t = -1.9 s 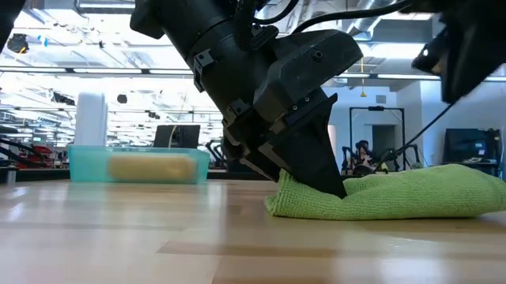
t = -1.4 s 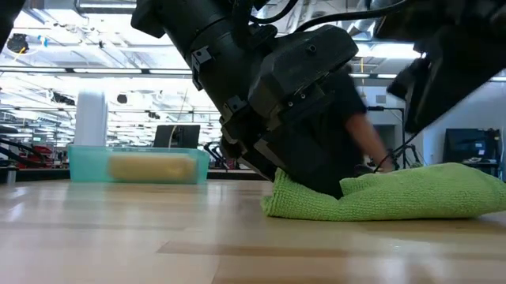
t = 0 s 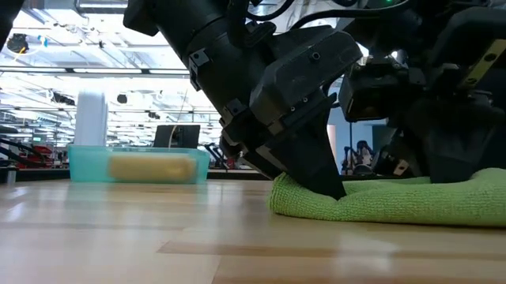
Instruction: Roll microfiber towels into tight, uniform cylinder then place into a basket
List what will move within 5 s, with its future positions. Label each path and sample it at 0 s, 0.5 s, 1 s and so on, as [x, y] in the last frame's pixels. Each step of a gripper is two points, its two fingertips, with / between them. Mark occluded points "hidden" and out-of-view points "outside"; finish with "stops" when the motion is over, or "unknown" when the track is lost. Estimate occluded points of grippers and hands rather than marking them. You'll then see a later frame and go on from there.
green microfiber towel: [405, 200] [410, 197] [415, 194] [417, 192] [417, 192] [417, 193] [414, 197] [377, 184] [288, 144] [212, 95] [174, 110]
robot's left gripper: [299, 221]/[317, 230] [240, 159]/[243, 157] [280, 82]/[284, 63] [325, 112]/[330, 95] [328, 158]/[340, 140] [336, 178]/[354, 156] [346, 221]/[360, 204] [325, 204]/[325, 203] [249, 133]/[249, 132] [203, 93]/[203, 92] [163, 101]/[162, 101]
robot's right gripper: [492, 211]/[479, 217] [503, 215]/[499, 217] [504, 219]/[502, 220] outside outside outside/[501, 225] [504, 224]/[499, 225] [428, 201]/[425, 202] [324, 137]/[322, 138] [234, 82]/[233, 83] [187, 97]/[188, 97]

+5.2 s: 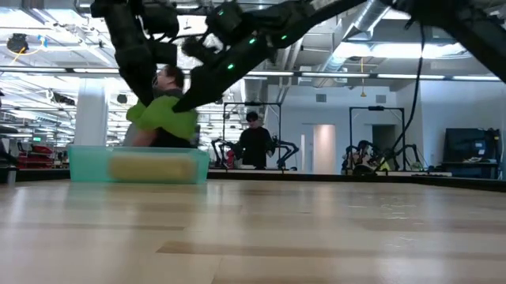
green microfiber towel: [162, 118] [164, 132] [167, 142] [168, 150] [167, 153] hidden hidden hidden hidden hidden hidden
robot's left gripper: [155, 111]/[155, 110] [149, 124]/[149, 124] [147, 144]/[147, 144] [146, 146]/[146, 146] [143, 142]/[144, 143] [145, 114]/[146, 114] [145, 110]/[147, 110] [148, 92]/[150, 89] [154, 65]/[155, 59] [149, 62]/[148, 61] [152, 63]/[152, 63]
robot's right gripper: [174, 103]/[175, 102] [178, 121]/[178, 121] [180, 124]/[181, 124] [184, 144]/[185, 144] [185, 148]/[186, 147] [186, 150]/[187, 149] [182, 150]/[185, 144] [218, 121]/[217, 124] [269, 45]/[259, 66] [324, 9]/[311, 32] [372, 21]/[358, 41]

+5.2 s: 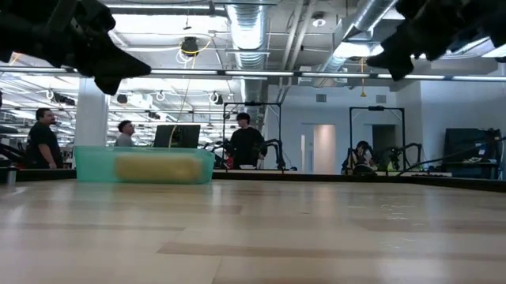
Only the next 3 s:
robot's left gripper: [151, 67]/[151, 67] [145, 76]/[145, 76] [134, 44]/[134, 44] [130, 30]/[130, 30] [119, 33]/[119, 33] [112, 38]/[112, 38] [110, 43]/[110, 43]
robot's right gripper: [382, 35]/[366, 54] [388, 70]/[374, 86] [395, 81]/[381, 97] [385, 81]/[376, 95] [380, 90]/[377, 100] [383, 89]/[378, 98] [385, 101]/[381, 109]

